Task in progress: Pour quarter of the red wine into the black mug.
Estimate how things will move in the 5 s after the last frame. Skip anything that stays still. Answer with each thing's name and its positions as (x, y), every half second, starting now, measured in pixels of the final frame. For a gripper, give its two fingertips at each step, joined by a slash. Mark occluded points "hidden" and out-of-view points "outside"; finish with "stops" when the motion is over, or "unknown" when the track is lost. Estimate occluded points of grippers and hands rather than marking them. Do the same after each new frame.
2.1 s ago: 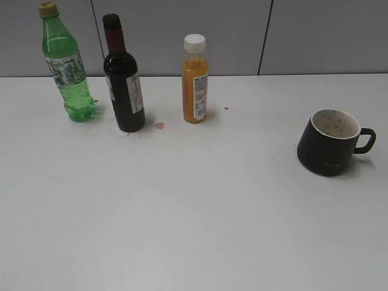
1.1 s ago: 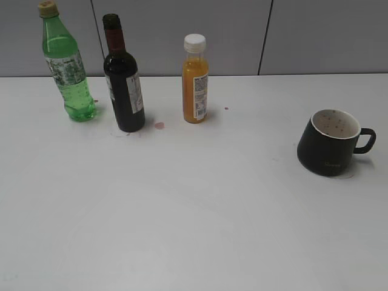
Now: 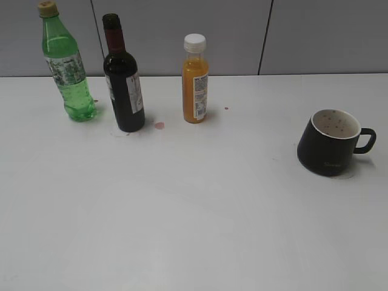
robot's right gripper: outside outside outside (371, 134)/outside (382, 153)/outside (377, 164)/outside (378, 152)/outside (372, 145)/outside (367, 144)/outside (366, 140)/outside (358, 138)/outside

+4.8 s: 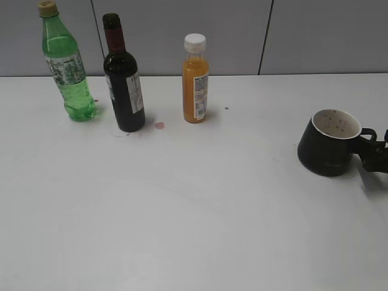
black mug: (331, 142) (331, 142) (329, 141) (330, 139) (332, 139) (321, 137) (275, 132) (226, 134) (191, 147) (178, 156) (178, 163)
robot's right gripper: (358, 140)/outside (355, 136)/(384, 132) (347, 129)/(374, 124) (350, 127)/(360, 125) (351, 126)/(355, 125) (337, 117)/(340, 116) (276, 105)/(278, 102) (219, 104)/(221, 101) (184, 118)/(185, 115) (173, 129)/(174, 127) (173, 134)/(175, 131)

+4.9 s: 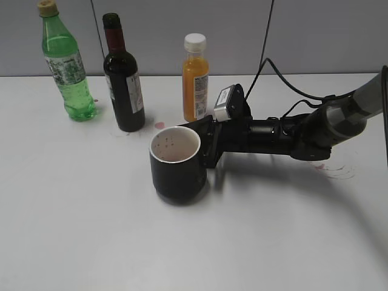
robot's right gripper: (173, 134)/(175, 131) (174, 139)/(175, 136) (181, 144)/(186, 132) (210, 138)/(213, 125) (234, 120)/(238, 108) (257, 88)/(278, 80) (319, 62)/(350, 61) (348, 49)/(383, 50) (364, 34)/outside outside outside

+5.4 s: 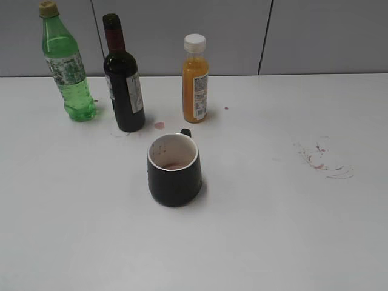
robot's left gripper: outside outside outside outside outside outside outside outside outside outside/(34, 58) (47, 92)/(80, 102)

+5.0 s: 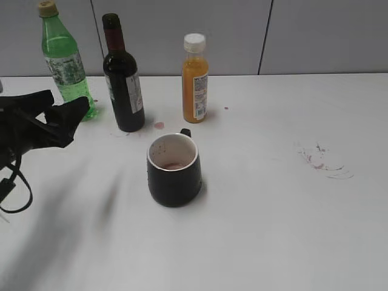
red wine bottle: (123, 81) (123, 81) (123, 81) (123, 80) (124, 79) (124, 78) (124, 77) (122, 77) (117, 88) (96, 105) (82, 117)
robot's left gripper: (47, 92)/(80, 102) (78, 102)/(111, 111) (88, 86)/(123, 94) (102, 80)/(135, 88) (112, 81)/(143, 88) (115, 78)/(145, 85) (122, 77)/(146, 82) (122, 77)/(145, 82) (116, 83)/(142, 90) (93, 107)/(123, 113) (72, 118)/(107, 125)

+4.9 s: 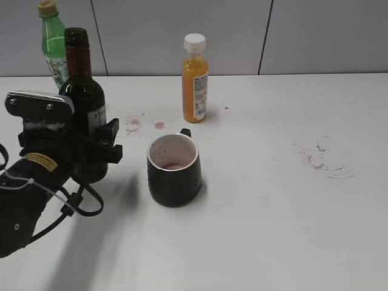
red wine bottle: (84, 116) (72, 124) (76, 121) (82, 123) (82, 129) (77, 128) (78, 129) (81, 126) (81, 126) (84, 124) (87, 123)
robot's left gripper: (78, 116)/(111, 124) (65, 123)/(102, 133) (59, 118)/(94, 134) (63, 106)/(93, 129) (67, 112)/(89, 139) (67, 104)/(82, 134) (70, 103)/(80, 134) (75, 100)/(81, 130) (76, 99)/(82, 130) (75, 99)/(83, 130) (85, 98)/(101, 127)

